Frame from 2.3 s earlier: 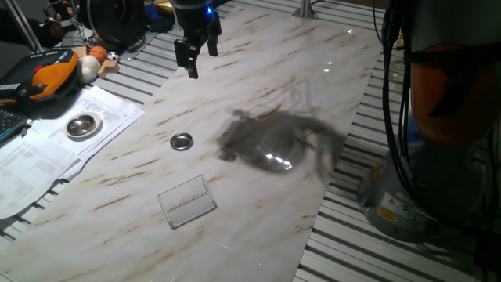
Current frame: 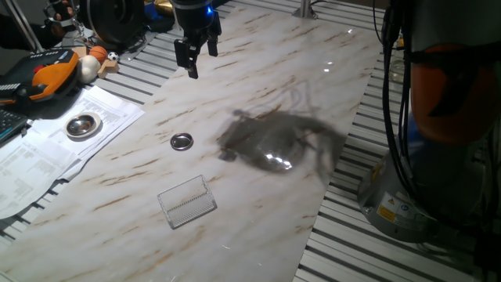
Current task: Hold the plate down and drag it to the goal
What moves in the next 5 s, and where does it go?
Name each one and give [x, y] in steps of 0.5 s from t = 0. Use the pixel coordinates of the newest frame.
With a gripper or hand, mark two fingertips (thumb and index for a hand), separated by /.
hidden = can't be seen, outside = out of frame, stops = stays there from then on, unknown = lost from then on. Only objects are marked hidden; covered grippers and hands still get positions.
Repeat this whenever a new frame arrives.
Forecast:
human hand: [63, 32]/[69, 12] [63, 32]/[69, 12] [63, 32]/[69, 12] [62, 33]/[68, 13] [62, 33]/[67, 13] [62, 31]/[68, 12] [56, 21]/[59, 4] outside outside outside [42, 16]/[46, 5]
gripper: [194, 76]/[212, 56] [194, 76]/[212, 56] [194, 76]/[212, 56] [198, 76]/[210, 61] [202, 74]/[208, 67] [205, 70]/[205, 70] [205, 71]/[205, 71] [205, 71]/[205, 71] [197, 75]/[197, 75] [177, 91]/[177, 91] [179, 109]/[179, 109]

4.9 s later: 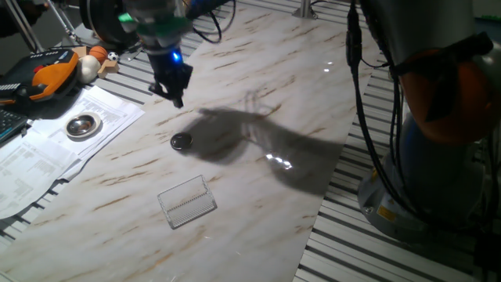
human hand: [41, 16]/[45, 5] [42, 16]/[46, 5] outside outside outside [31, 9]/[36, 2] [32, 10]/[37, 2] stops
gripper: [177, 104]/[177, 104] [182, 124]/[182, 124] [183, 122]/[183, 122] [183, 122]/[183, 122] [178, 130]/[178, 130] [177, 139]/[177, 139] [176, 139]/[176, 139] [176, 143]/[176, 143] [178, 144]/[178, 144] stops

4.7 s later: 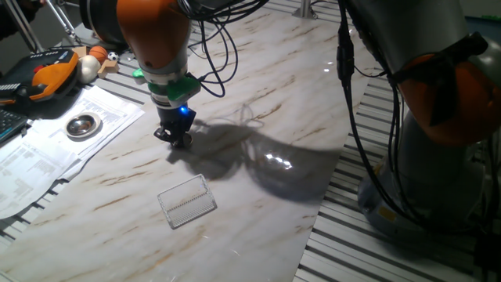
small round metal plate: [182, 141] [182, 143] [182, 146] [182, 148] [181, 152] [180, 157] [181, 160] [181, 162] [182, 165] [182, 168] [183, 170]
gripper: [178, 146]/[178, 146] [179, 148]/[179, 148] [178, 151]/[178, 151] [179, 153]/[179, 153] [179, 157]/[179, 157] [179, 161]/[179, 161] [180, 165]/[180, 165] [181, 167]/[181, 167] [182, 170]/[182, 170] stops

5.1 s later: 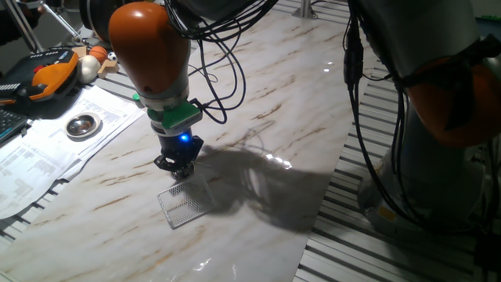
small round metal plate: [183, 170] [183, 170] [183, 170] [183, 172] [184, 174] [185, 176] [185, 178] stops
gripper: [183, 174]/[183, 174] [183, 172]/[183, 172] [183, 174]/[183, 174] [184, 176]/[184, 176] [184, 179]/[184, 179] [185, 181]/[185, 181] [185, 183]/[185, 183] [186, 186]/[186, 186] [186, 186]/[186, 186] [181, 176]/[181, 176] [179, 163]/[179, 163]

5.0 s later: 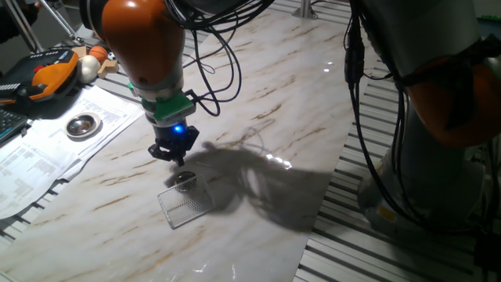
small round metal plate: [186, 182] [186, 182] [186, 183] [187, 186] [189, 190] [191, 194] [192, 195] stops
gripper: [179, 163]/[179, 163] [179, 167]/[179, 167] [181, 169]/[181, 169] [182, 173]/[182, 173] [181, 176]/[181, 176] [183, 180]/[183, 180] [184, 182]/[184, 182] stops

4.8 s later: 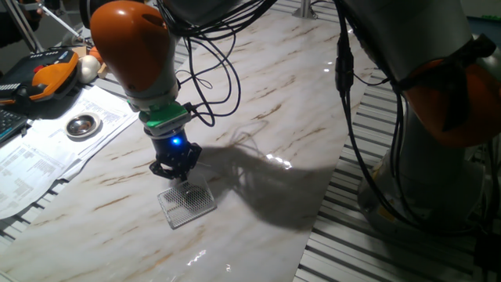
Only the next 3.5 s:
gripper: [183, 183]/[183, 183] [184, 186]/[184, 186] [185, 186]/[185, 186] [185, 187]/[185, 187] [181, 179]/[181, 179] [177, 156]/[177, 156] [182, 130]/[182, 130] [188, 126]/[188, 126]

